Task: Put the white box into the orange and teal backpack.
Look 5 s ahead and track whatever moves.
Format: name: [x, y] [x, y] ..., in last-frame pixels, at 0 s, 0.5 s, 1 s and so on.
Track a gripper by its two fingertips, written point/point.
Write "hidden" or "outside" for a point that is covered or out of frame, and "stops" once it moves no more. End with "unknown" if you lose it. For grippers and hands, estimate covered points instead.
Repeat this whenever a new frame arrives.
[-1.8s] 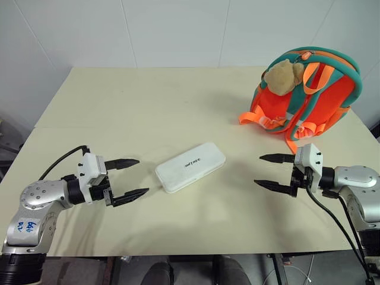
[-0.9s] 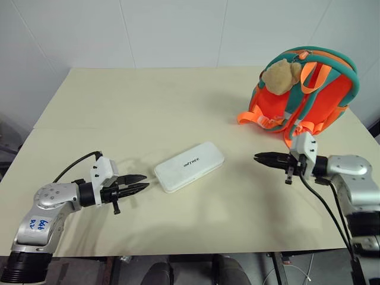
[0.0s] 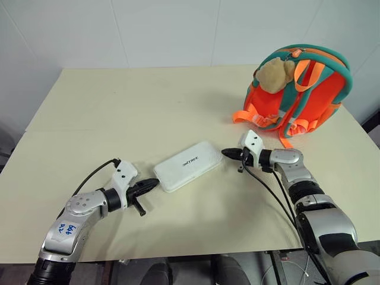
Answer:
white box: [189, 167] [193, 175] [203, 182] [215, 185] [218, 184] [218, 184] [218, 184] [217, 184] [213, 184] [210, 183] [200, 178]
left gripper: [159, 180]/[159, 182] [159, 179]/[159, 181] [166, 180]/[166, 181] [176, 182]/[176, 184] [160, 184]/[165, 193] [157, 186]/[165, 196] [173, 187]/[180, 191] [184, 188]/[191, 188] [191, 188]/[198, 187] [198, 187]/[205, 186] [188, 182]/[191, 182]
right gripper: [221, 151]/[221, 152] [229, 170]/[229, 172] [242, 187]/[242, 189] [253, 188]/[253, 190] [268, 174]/[265, 185] [272, 169]/[266, 185] [265, 174]/[259, 185] [256, 177]/[250, 186] [250, 178]/[243, 188] [244, 179]/[237, 191] [259, 173]/[252, 186]

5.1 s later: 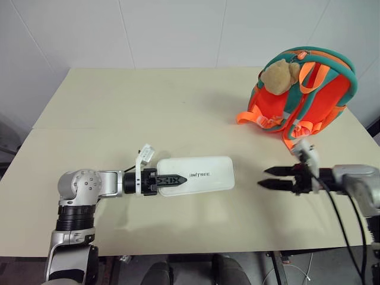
white box: [196, 176] [187, 166] [188, 170] [176, 167] [149, 153] [148, 138] [161, 117] [172, 102] [160, 106] [144, 121] [172, 124]
orange and teal backpack: [304, 94] [304, 94] [299, 92] [290, 91] [254, 114] [241, 135] [241, 143] [240, 151] stops
tan plush zipper charm: [281, 77] [281, 77] [276, 76] [261, 73] [223, 100] [215, 124] [215, 136] [214, 147] [208, 145] [208, 148] [224, 153]
left gripper: [185, 180]/[188, 180] [175, 174]/[177, 173] [175, 178]/[177, 178] [164, 176]/[167, 175] [140, 163]/[141, 162] [138, 152]/[139, 149] [147, 136]/[149, 133] [156, 126]/[158, 123] [147, 118]/[148, 122] [134, 127]/[133, 133] [158, 128]/[158, 135]
right gripper: [264, 171]/[257, 183] [315, 110]/[296, 121] [284, 103]/[277, 105] [266, 104]/[262, 104] [247, 131]/[242, 131] [247, 156]/[244, 157] [243, 168]/[239, 169] [240, 179]/[235, 181] [235, 179]/[231, 181] stops

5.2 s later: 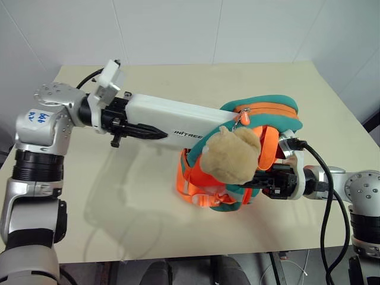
white box: [183, 125] [203, 133] [221, 142] hidden hidden hidden hidden hidden hidden hidden hidden
orange and teal backpack: [237, 151] [238, 150] [238, 149] [236, 150] [234, 151] [233, 152] [231, 152] [229, 152] [227, 151] stops
tan plush zipper charm: [230, 155] [226, 152] [222, 148] [221, 149] [215, 150] [211, 152] [210, 151] [181, 133] [147, 139] [157, 169] [152, 169]
left gripper: [168, 128]/[168, 135] [190, 134]/[189, 141] [211, 140]/[209, 147] [222, 138]/[214, 158] [217, 131]/[208, 163] [214, 128]/[205, 167] [208, 131]/[208, 157] [178, 116]/[178, 129] [145, 124]/[146, 134] [158, 155]/[159, 166] [146, 156]/[148, 177]
right gripper: [233, 177]/[229, 179] [230, 177]/[226, 179] [228, 177]/[224, 178] [225, 177]/[221, 179] [224, 177]/[220, 179] [224, 178]/[220, 180] [222, 178]/[218, 180] [219, 177]/[215, 179] [219, 177]/[215, 179] [224, 176]/[218, 181] [249, 171]/[240, 192]

